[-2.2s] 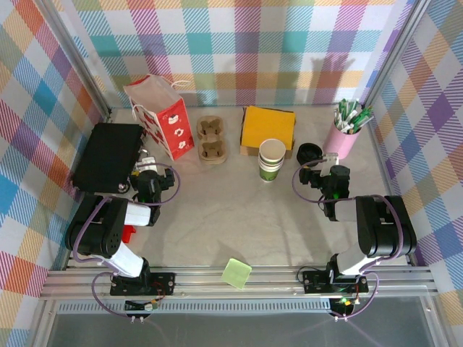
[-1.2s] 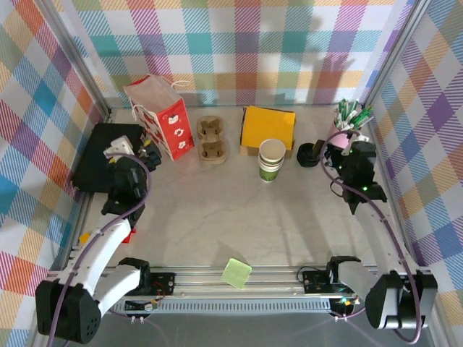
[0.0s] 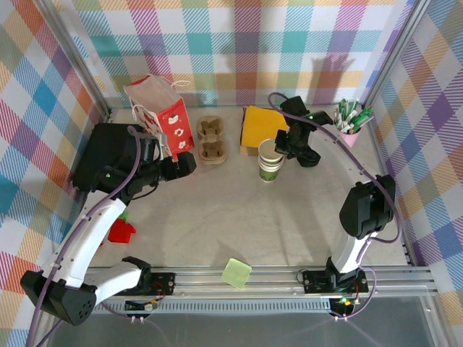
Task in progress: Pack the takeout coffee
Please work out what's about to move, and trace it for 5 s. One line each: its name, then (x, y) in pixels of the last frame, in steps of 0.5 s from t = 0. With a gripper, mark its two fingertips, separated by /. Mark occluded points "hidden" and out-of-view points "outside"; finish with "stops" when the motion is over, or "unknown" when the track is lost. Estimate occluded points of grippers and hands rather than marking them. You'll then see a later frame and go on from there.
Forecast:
green paper cup: (271, 155) (271, 141) (258, 153) (246, 185) (241, 202) stops
robot's left gripper: (167, 169)/(192, 162) (167, 170)/(192, 162) (153, 166)/(179, 157) (148, 168)/(174, 159) (149, 171)/(175, 162) (150, 171)/(176, 162) stops
robot's right gripper: (282, 151)/(285, 152) (286, 138)/(286, 138) (273, 147)/(274, 147) (255, 186)/(255, 186) (254, 198)/(254, 198) (251, 199)/(256, 199) (257, 178)/(269, 178) (302, 149)/(316, 151) (305, 145)/(317, 147) (300, 148)/(312, 149) (298, 149)/(310, 150)

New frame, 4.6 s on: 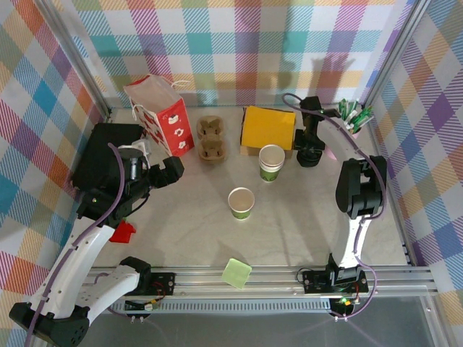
black cup lid: (310, 153) (310, 153) (310, 153) (312, 154) (314, 154) (315, 152) (313, 156) (314, 157) (315, 158) (318, 148) (305, 145)
robot's left gripper: (153, 171)/(178, 163) (153, 171)/(178, 163) (153, 172)/(178, 163) (153, 173)/(178, 164) (153, 173)/(178, 164) (153, 173)/(178, 164) (153, 173)/(178, 164) (153, 173)/(178, 164) (153, 173)/(178, 164) (153, 173)/(178, 164) (200, 162)/(224, 165)
robot's right gripper: (300, 148)/(312, 149) (298, 149)/(310, 150) (299, 154)/(308, 154) (300, 153)/(306, 154) (302, 154)/(305, 154) (303, 148)/(306, 149) (302, 151)/(306, 152) (302, 153)/(308, 153) (303, 155)/(308, 155) (306, 149)/(308, 149) (299, 129)/(301, 130)

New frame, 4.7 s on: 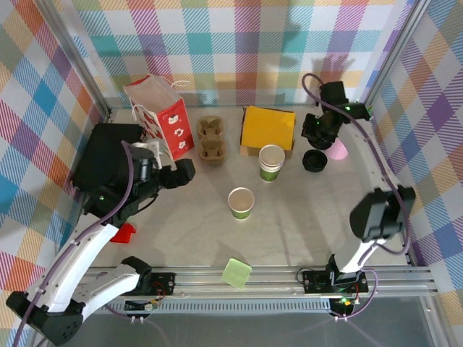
black cup lid: (320, 140) (291, 148) (284, 154) (276, 159) (267, 164) (249, 166) (231, 168) (224, 170) (226, 171) (228, 172) (230, 171)
robot's left gripper: (166, 169)/(191, 164) (230, 160)/(252, 167) (258, 160)/(277, 172) (267, 163)/(276, 168) (267, 163)/(271, 166) (243, 161)/(246, 161) (219, 174)/(221, 173) (221, 182)/(224, 180) (223, 179)/(226, 177) (224, 181)/(226, 178) (214, 179)/(221, 173)
robot's right gripper: (307, 134)/(309, 135) (283, 138)/(284, 139) (267, 149)/(269, 150) (264, 149)/(266, 151) (264, 144)/(270, 151) (273, 137)/(283, 137) (249, 186)/(255, 172) (240, 182)/(245, 168) (239, 187)/(242, 174) (233, 185)/(234, 179) (236, 183)/(236, 182)

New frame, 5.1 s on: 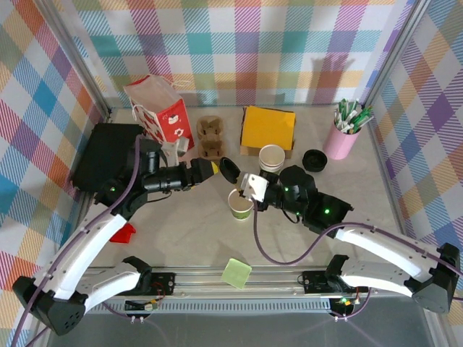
black cup lid: (230, 171) (237, 181) (241, 197) stops
robot's left gripper: (207, 175)/(217, 170) (185, 171)/(201, 168) (197, 181)/(211, 178) (210, 189)/(223, 185) (213, 190)/(225, 186) (213, 190)/(225, 187) (213, 191)/(226, 187) (215, 193)/(228, 190) stops
robot's right gripper: (237, 183)/(237, 182) (244, 188)/(245, 187) (246, 196)/(247, 196) (248, 195)/(248, 196) (248, 195)/(249, 195) (249, 197)/(254, 200) (250, 197)/(256, 200) (250, 197)/(257, 200) (249, 195)/(257, 198) (246, 197)/(255, 200) (245, 197)/(255, 200)

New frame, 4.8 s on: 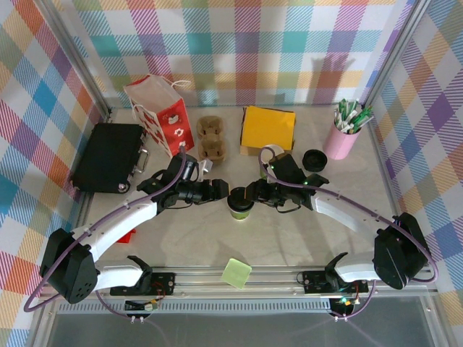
robot's left gripper: (217, 196)/(229, 192) (217, 198)/(230, 195) (222, 198)/(234, 196) (224, 196)/(234, 195) (225, 198)/(234, 196) (225, 197)/(234, 196) (223, 196)/(234, 195) (187, 177)/(204, 175) (165, 180)/(183, 176) stops
robot's right gripper: (246, 196)/(255, 199) (244, 197)/(254, 199) (246, 195)/(256, 197) (247, 195)/(256, 197) (246, 196)/(254, 198) (244, 195)/(253, 196) (243, 191)/(254, 192) (237, 192)/(256, 191) (227, 201)/(251, 193) stops

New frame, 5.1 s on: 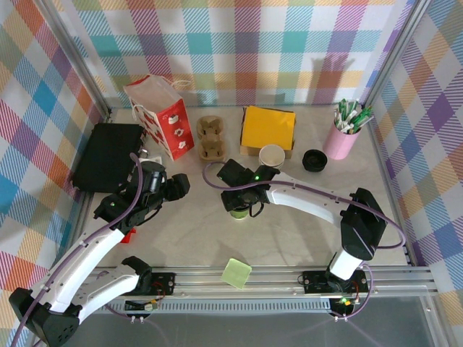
green paper cup: (239, 203) (253, 200) (294, 192) (328, 181) (337, 174) (339, 172) (339, 172) hidden hidden hidden hidden
black cup lid: (239, 200) (253, 197) (295, 188) (331, 177) (339, 169) (341, 167) (341, 167) hidden (341, 167) stops
robot's left gripper: (165, 184)/(183, 179) (165, 184)/(184, 180) (167, 185)/(185, 180) (167, 184)/(185, 180) (167, 184)/(185, 180) (168, 185)/(186, 181) (169, 179)/(187, 174) (182, 166)/(200, 162) (195, 157)/(209, 153) (197, 157)/(207, 154) (197, 155)/(205, 152)
robot's right gripper: (230, 202)/(249, 195) (244, 198)/(263, 191) (294, 188)/(314, 189) (325, 174)/(344, 179) (335, 164)/(354, 170) (334, 160)/(357, 168) (337, 140)/(361, 149) (295, 161)/(311, 166) (296, 171)/(313, 173) (299, 170)/(317, 171) (299, 170)/(317, 172)

